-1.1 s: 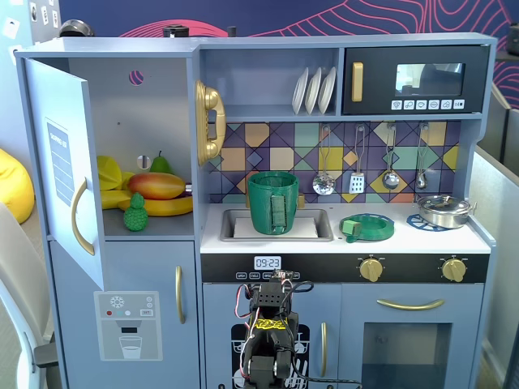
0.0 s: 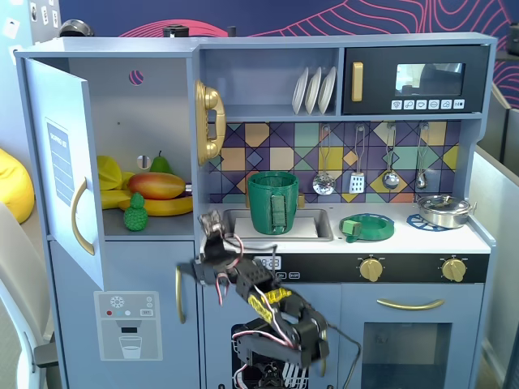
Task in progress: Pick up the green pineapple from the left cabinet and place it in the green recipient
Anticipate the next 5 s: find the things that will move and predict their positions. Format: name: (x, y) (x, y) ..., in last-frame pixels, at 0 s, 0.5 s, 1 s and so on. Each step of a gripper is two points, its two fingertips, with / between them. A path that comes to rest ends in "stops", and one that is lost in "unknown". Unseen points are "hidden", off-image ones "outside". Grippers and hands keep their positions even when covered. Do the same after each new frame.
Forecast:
green toy pineapple: (135, 213) (135, 213) (135, 213) (136, 212) (138, 211) (147, 207) (178, 195) (241, 175) hidden hidden hidden
gripper: (191, 253)/(184, 256) (176, 220)/(144, 229) (158, 206)/(123, 216) (148, 201)/(115, 210) (143, 202)/(123, 209) (140, 203)/(133, 208) (184, 190)/(177, 195) (255, 165)/(247, 167) (276, 151)/(269, 152) (277, 149)/(254, 153) (285, 172)/(258, 176)

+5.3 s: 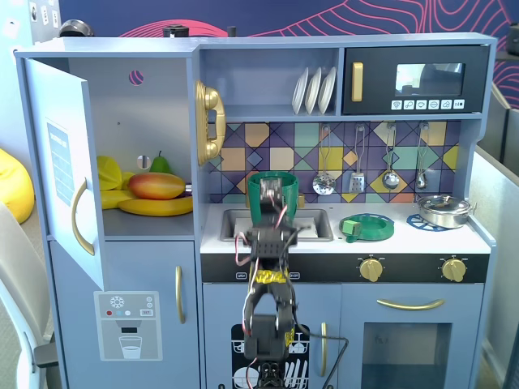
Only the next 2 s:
gripper: (282, 219)/(255, 222) (281, 306)/(254, 305) (280, 353)/(277, 352) (278, 354)/(278, 354) unknown

